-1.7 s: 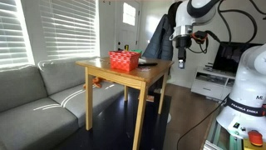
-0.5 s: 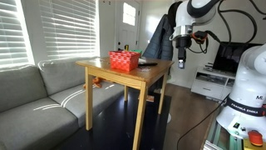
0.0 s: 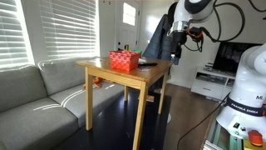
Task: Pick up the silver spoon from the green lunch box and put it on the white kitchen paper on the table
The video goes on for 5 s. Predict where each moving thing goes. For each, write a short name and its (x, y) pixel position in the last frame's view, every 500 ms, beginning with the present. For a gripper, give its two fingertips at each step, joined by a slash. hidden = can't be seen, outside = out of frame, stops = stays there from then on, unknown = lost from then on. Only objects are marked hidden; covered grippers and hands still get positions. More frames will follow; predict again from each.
gripper: (176, 65)/(173, 63) (156, 51)/(147, 46) (142, 45)/(132, 39) (138, 45)/(129, 40) (139, 47)/(130, 43) (139, 50)/(130, 47) (137, 51)/(129, 48) (135, 51)/(128, 49) (133, 51)/(129, 50) (132, 51)/(131, 50) (132, 47)/(131, 47)

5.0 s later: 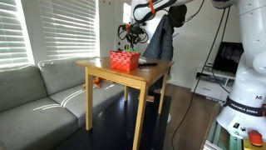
silver spoon: (133, 49) (136, 46) (140, 45) (144, 47) (145, 48) (141, 54) (139, 58) (138, 60) stops
gripper: (132, 47)/(131, 47) (135, 43)/(134, 43) (142, 43)/(140, 43) (148, 46)/(147, 46) (149, 47)/(148, 47) (144, 53)/(143, 53) (141, 57)/(140, 57) (140, 58)/(138, 58) (141, 61)/(137, 61) (143, 59)/(134, 59) (152, 46)/(142, 45)

